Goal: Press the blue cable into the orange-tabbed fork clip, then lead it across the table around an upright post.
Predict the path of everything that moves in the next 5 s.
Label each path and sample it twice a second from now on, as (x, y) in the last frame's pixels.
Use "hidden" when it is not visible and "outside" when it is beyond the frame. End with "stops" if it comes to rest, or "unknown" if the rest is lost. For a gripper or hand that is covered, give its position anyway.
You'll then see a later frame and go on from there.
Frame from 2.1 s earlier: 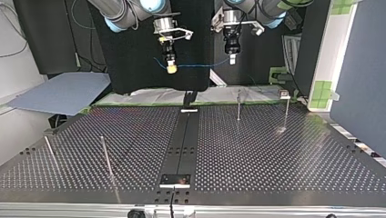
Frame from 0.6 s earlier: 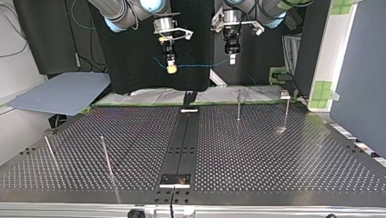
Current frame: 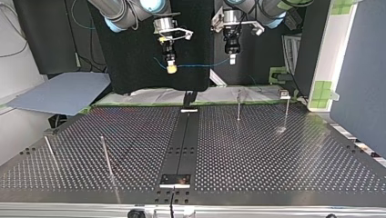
blue cable: (206, 66) (206, 66) (212, 67) (212, 60) (208, 70) (213, 76) (218, 81) (220, 86) (221, 89) (220, 93) (218, 92)
robot's left gripper: (232, 63) (232, 63) (229, 56) (229, 54) (234, 63) (239, 67) (244, 74) (248, 83) (253, 88) (253, 95) (251, 99)
robot's right gripper: (172, 69) (173, 69) (180, 67) (179, 64) (171, 74) (178, 83) (186, 86) (184, 90) (183, 97) (181, 99) (176, 101)

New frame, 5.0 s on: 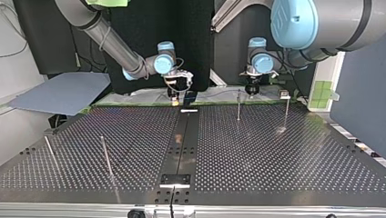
blue cable: (218, 92) (215, 93) (216, 100) (215, 99) (215, 100) (215, 102) (215, 103) (214, 104) (213, 105) stops
robot's left gripper: (251, 99) (253, 103) (256, 105) (256, 108) (256, 104) (250, 92) (250, 82) (247, 88) (247, 88) (244, 85) (242, 84)
robot's right gripper: (176, 101) (167, 106) (165, 113) stops

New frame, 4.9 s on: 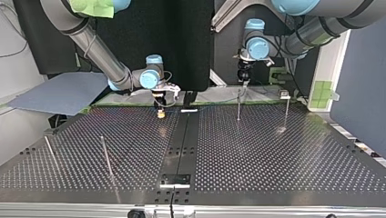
blue cable: (211, 105) (209, 105) (207, 105) (207, 106) (207, 107) (207, 108) (207, 108) (206, 107) (206, 107) stops
robot's left gripper: (243, 85) (236, 84) (229, 80) (230, 90) (228, 96) (227, 101) (228, 100) (227, 103) stops

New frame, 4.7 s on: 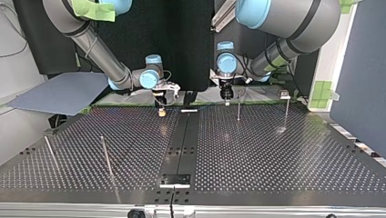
blue cable: (205, 106) (202, 109) (198, 114) (192, 123) (189, 133) (186, 143) (183, 151) (178, 158) (170, 164) (159, 169) (147, 171)
robot's left gripper: (227, 104) (227, 105) (218, 110) (213, 116) (211, 122) (208, 130) (208, 135) (202, 147) (195, 160) (185, 168) (179, 170)
robot's right gripper: (163, 112) (163, 112) (160, 117) (155, 127) (152, 137) (148, 144) (145, 151) (134, 161) (123, 165) (106, 171) (92, 173)

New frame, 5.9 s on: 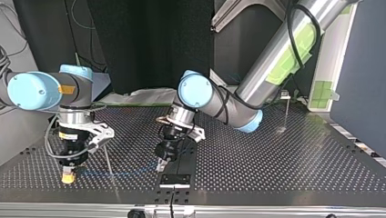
blue cable: (125, 173) (116, 171) (110, 164) (116, 161) (118, 158) (121, 156) (123, 154) (125, 155) (128, 155) (132, 154) (134, 150)
robot's left gripper: (160, 169) (150, 163) (146, 161) (151, 164) (150, 159) (152, 151) (153, 150) (156, 150) (162, 149) (172, 143) (185, 128)
robot's right gripper: (72, 175) (62, 172) (53, 167) (60, 158) (73, 147) (89, 137) (97, 127) (99, 123) (100, 122) (103, 119) (108, 111)

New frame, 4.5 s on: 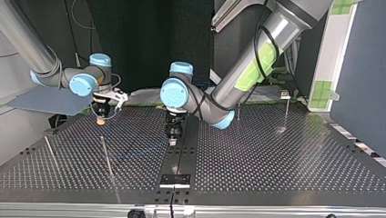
blue cable: (132, 154) (134, 150) (134, 148) (132, 146) (127, 144) (125, 140) (126, 138) (126, 136) (126, 133) (130, 129) (134, 122)
robot's left gripper: (172, 143) (185, 128) (196, 118) (202, 111) (202, 111) (202, 112) (202, 112) (203, 110) (204, 110) (215, 101) (222, 94)
robot's right gripper: (103, 119) (108, 111) (114, 105) (117, 98) (119, 90) (120, 85) stops

